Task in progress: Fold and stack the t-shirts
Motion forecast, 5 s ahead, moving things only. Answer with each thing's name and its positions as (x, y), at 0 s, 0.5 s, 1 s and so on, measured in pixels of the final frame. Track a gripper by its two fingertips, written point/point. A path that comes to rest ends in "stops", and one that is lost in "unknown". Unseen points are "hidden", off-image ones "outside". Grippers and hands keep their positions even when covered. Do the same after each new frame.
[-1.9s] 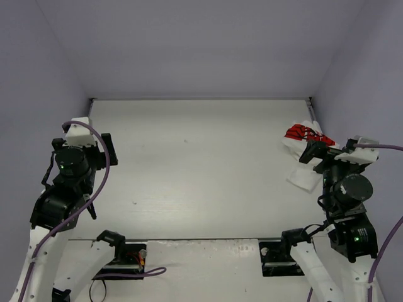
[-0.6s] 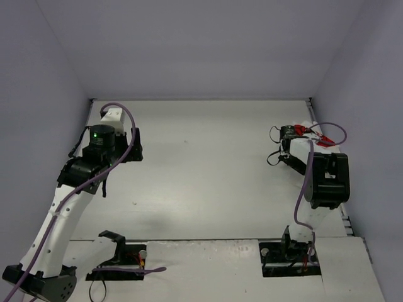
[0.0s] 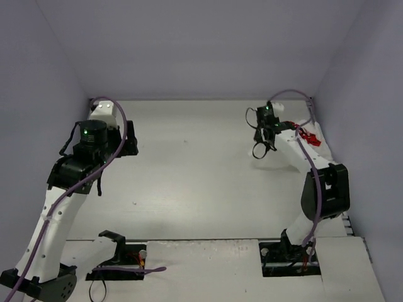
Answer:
white t-shirt with red Coca-Cola print: (296, 147) (204, 111) (171, 165) stops
robot's left gripper: (111, 140)/(135, 140) (88, 122)/(115, 119) (111, 143)/(134, 143) (139, 162)/(158, 166) (153, 154)/(166, 160) (155, 161)/(166, 169) (157, 158)/(167, 165) (163, 151)/(169, 154) (166, 158)/(166, 158) stops
robot's right gripper: (262, 140)/(262, 140) (225, 41)/(225, 41) (244, 133)/(244, 133) (253, 154)/(261, 156) (236, 148)/(239, 147) (224, 159)/(227, 158) (214, 162)/(217, 159) (212, 160)/(215, 158) (207, 164)/(211, 160) (200, 166)/(207, 158) (198, 166)/(203, 160)

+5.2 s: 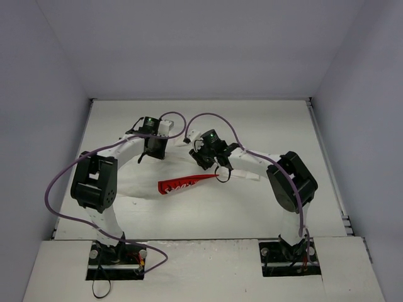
white t-shirt with red Coca-Cola print: (171, 168) (171, 168) (173, 131) (180, 124) (180, 130) (184, 111) (237, 126) (319, 167) (250, 168) (207, 171) (207, 171)
robot's left gripper: (164, 157)/(164, 157) (164, 157)/(164, 157) (144, 91)/(144, 91) (114, 74)/(114, 74) (114, 57)/(114, 57) (121, 45)/(121, 45) (95, 64)/(95, 64) (101, 79)/(102, 80) (117, 122)/(126, 122) (137, 154)/(150, 149) (169, 174)/(180, 169)
robot's right gripper: (200, 163)/(202, 161) (203, 162)/(203, 162) (212, 94)/(212, 94) (225, 72)/(225, 72) (236, 43)/(236, 43) (229, 38)/(229, 38) (278, 57)/(278, 57) (278, 49)/(278, 49) (177, 114)/(178, 112) (195, 129)/(206, 123) (245, 155)/(259, 155)

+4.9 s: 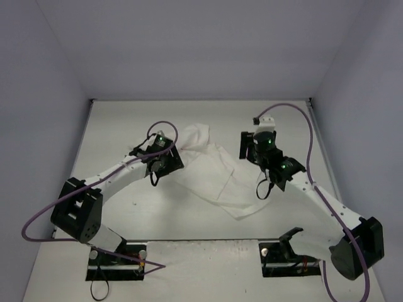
white t-shirt with red Coca-Cola print: (207, 171) (207, 171) (203, 169) (200, 169) (192, 164) (184, 148) (184, 148) (184, 148) (184, 148) (183, 145) (185, 112)
robot's left gripper: (169, 171)/(180, 166) (171, 175)/(177, 172) (164, 151)/(164, 151) (155, 150)/(155, 150) (143, 141)/(143, 141) (126, 129)/(126, 129) (128, 134)/(128, 134) (129, 134)/(129, 134) (129, 134)/(129, 134) (127, 129)/(127, 129) (104, 79)/(104, 79)
robot's right gripper: (244, 146)/(258, 146) (247, 168)/(260, 170) (249, 182)/(262, 186) (249, 189)/(262, 194) (251, 178)/(251, 178) (247, 146)/(256, 146) (257, 148)/(268, 147) (249, 152)/(261, 149) (247, 146)/(251, 145) (253, 147)/(253, 147) (284, 78)/(284, 78)

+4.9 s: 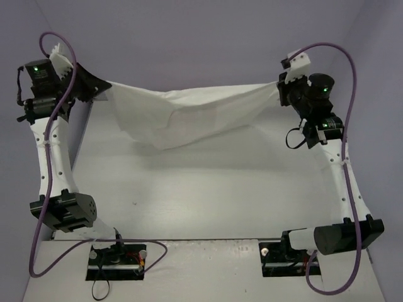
white t-shirt with red Coca-Cola print: (184, 113) (195, 106) (184, 108) (180, 94) (184, 67) (192, 123) (196, 154) (195, 156) (193, 155) (192, 152) (192, 151)
robot's left gripper: (109, 85)/(109, 85) (87, 48)/(87, 48) (81, 35)/(81, 35) (96, 18)/(96, 18) (104, 24)/(104, 24) (134, 121)/(134, 121) (135, 174)/(135, 174) (130, 187)/(130, 187) (123, 175)/(123, 175) (122, 163)/(122, 163) (123, 154)/(125, 153)
robot's right gripper: (279, 83)/(279, 83) (309, 55)/(309, 55) (315, 42)/(315, 42) (284, 25)/(284, 25) (287, 23)/(287, 23) (274, 122)/(274, 122) (277, 160)/(277, 160) (274, 172)/(274, 172) (273, 165)/(273, 165) (268, 159)/(268, 159) (263, 162)/(264, 162)

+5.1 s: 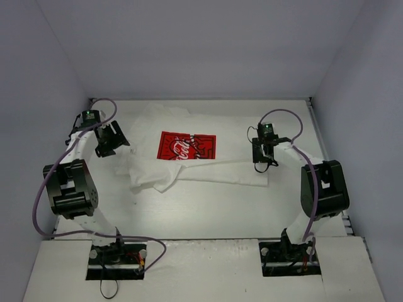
robot's left gripper: (116, 152)/(127, 145) (111, 164)/(123, 156) (124, 167)/(124, 167) (108, 165)/(123, 158) (122, 193)/(136, 185) (128, 188)/(136, 184) (131, 189)/(135, 186) (128, 153)/(128, 153) (130, 142)/(140, 136) (121, 155)/(132, 149) (126, 175)/(133, 170)
robot's right gripper: (260, 161)/(268, 161) (243, 159)/(250, 160) (253, 173)/(259, 175) (256, 163)/(262, 164) (192, 173)/(197, 173) (169, 187)/(173, 187) (165, 188)/(166, 188) (171, 178)/(171, 178) (182, 126)/(188, 127) (214, 145)/(221, 144) (239, 168)/(246, 169)

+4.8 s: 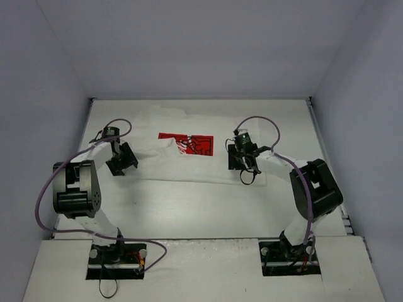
white t-shirt with red Coca-Cola print: (189, 148) (193, 156) (193, 158) (193, 158) (193, 158) (193, 158) (193, 158) (193, 158) (194, 157) (196, 156) (198, 149)
robot's left gripper: (125, 174)/(135, 168) (128, 186)/(134, 181) (120, 156)/(130, 150) (132, 135)/(141, 132) (131, 131)/(140, 129) (135, 125)/(144, 123) (139, 124)/(146, 123) (137, 126)/(143, 124) (141, 127)/(143, 126) (143, 124)/(143, 124) (139, 114)/(139, 114)
robot's right gripper: (232, 167)/(239, 167) (255, 176)/(261, 179) (241, 140)/(248, 140) (247, 126)/(254, 124) (252, 127)/(258, 124) (253, 124)/(260, 121) (253, 117)/(260, 115) (248, 122)/(255, 119) (255, 121)/(259, 119) (257, 120)/(257, 120) (262, 108)/(262, 108)

